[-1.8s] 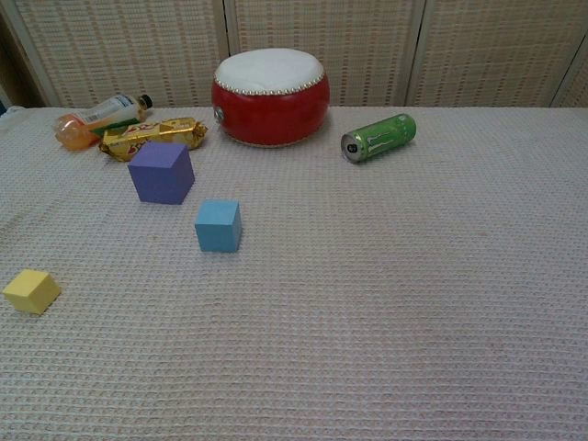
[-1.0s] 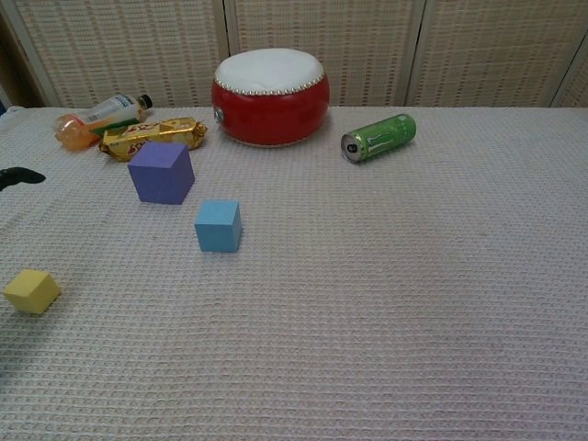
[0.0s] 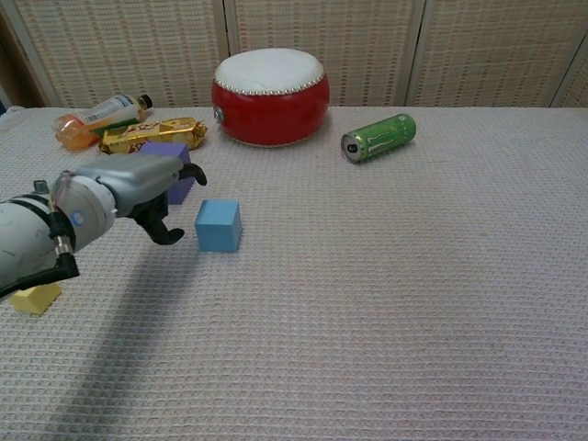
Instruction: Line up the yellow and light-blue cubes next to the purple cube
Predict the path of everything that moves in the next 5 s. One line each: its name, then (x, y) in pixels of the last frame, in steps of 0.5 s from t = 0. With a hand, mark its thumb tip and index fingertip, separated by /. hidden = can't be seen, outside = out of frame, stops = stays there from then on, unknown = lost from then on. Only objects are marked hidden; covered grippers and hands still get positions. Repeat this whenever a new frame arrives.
light-blue cube: (219, 225) (219, 227) (210, 218) (175, 208) (153, 206) (144, 206) stops
robot hand: (182, 232)/(203, 183) (199, 236)/(214, 197) (197, 227)/(209, 194) (161, 214)/(175, 184) (139, 212)/(153, 182) (131, 211)/(145, 182) (129, 210)/(143, 181) (130, 211)/(146, 182) (127, 212)/(147, 180) (117, 227)/(139, 199) (105, 250)/(128, 226)

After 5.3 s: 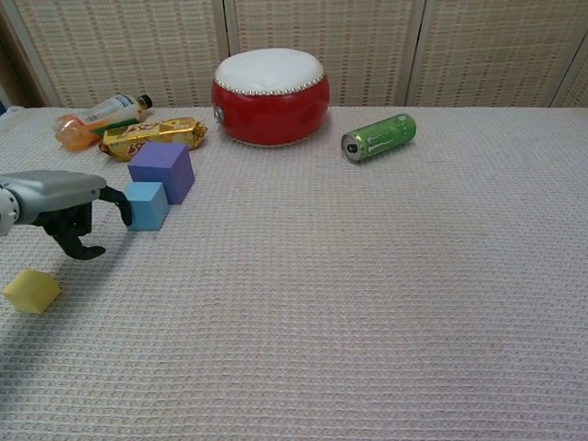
yellow cube: (32, 291) (32, 291) (32, 291) (32, 291) (32, 291) (32, 291) (32, 291) (36, 289) (47, 285) (84, 243) (113, 229)
robot hand: (103, 250)/(129, 223) (105, 246)/(128, 222) (112, 256)/(141, 225) (116, 259)/(147, 221) (118, 261)/(150, 220) (100, 273)/(139, 228) (48, 295)/(90, 250) (17, 302)/(51, 266) (34, 294)/(56, 267) (73, 251)/(92, 225) (106, 235)/(119, 211)

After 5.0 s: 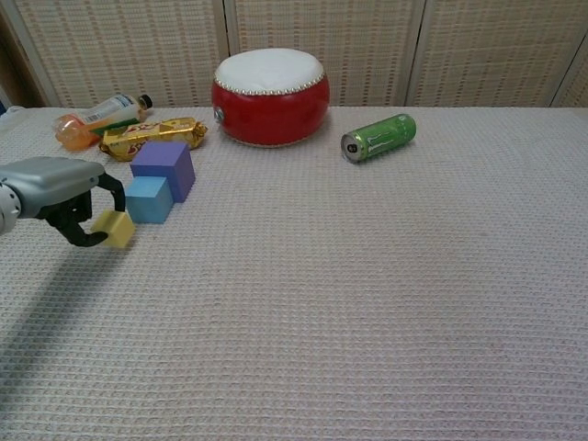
yellow cube: (113, 229) (124, 230) (131, 232) (130, 231) (130, 230) (130, 231) (131, 230) (130, 228) (129, 226) stops
robot hand: (106, 235)/(119, 211) (118, 236)/(131, 212) (125, 237)/(138, 214) (120, 238)/(138, 212) (119, 239)/(138, 213) (117, 250)/(136, 224) (111, 273)/(132, 247) (111, 277)/(134, 247) (110, 278)/(133, 246) (99, 276)/(124, 244) (98, 276)/(126, 240)

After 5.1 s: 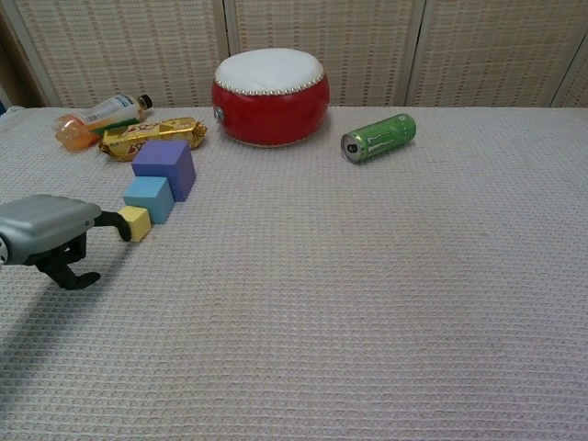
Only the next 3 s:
robot hand: (98, 276)/(127, 239) (104, 273)/(130, 236) (107, 272)/(134, 236) (108, 273)/(136, 235) (107, 276)/(136, 239) (103, 282)/(136, 237) (103, 283)/(138, 233)

